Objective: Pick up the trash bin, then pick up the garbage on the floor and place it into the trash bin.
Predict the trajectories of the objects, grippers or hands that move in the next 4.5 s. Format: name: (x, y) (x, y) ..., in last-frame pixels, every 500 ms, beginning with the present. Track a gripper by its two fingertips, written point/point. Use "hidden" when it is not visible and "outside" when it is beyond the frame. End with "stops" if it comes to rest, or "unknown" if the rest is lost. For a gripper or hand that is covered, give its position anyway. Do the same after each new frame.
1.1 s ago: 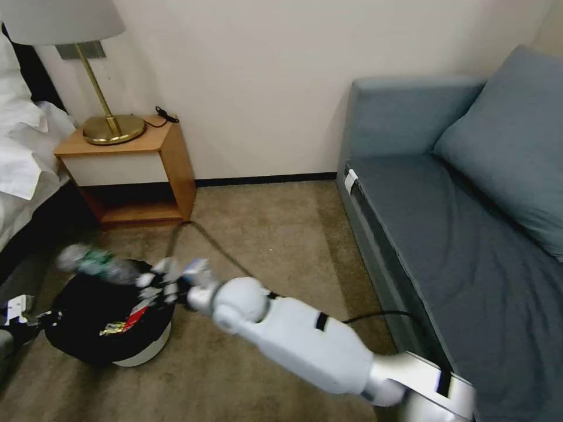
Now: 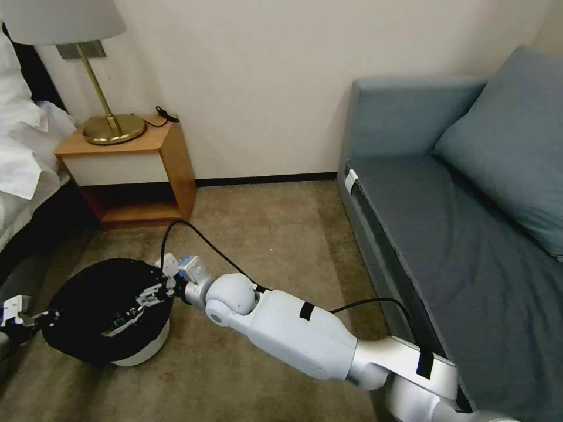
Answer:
white trash bin with black liner: (108, 312) (106, 313) (104, 316) (106, 320) (104, 324) stops
clear plastic bottle with green label: (122, 320) (120, 321) (117, 324) (120, 327) (118, 331) stops
robot's left gripper: (68, 308)/(69, 307) (60, 309)/(61, 309) (60, 313)/(61, 312) (63, 317)/(64, 317) (50, 320)/(65, 312) (5, 310)/(44, 295) (47, 261)/(105, 259) (50, 297)/(114, 296) (69, 272)/(126, 270) (68, 272)/(126, 269)
robot's right gripper: (160, 260)/(127, 287) (198, 226)/(161, 247) (321, 238)/(284, 250) (328, 237)/(290, 248) stops

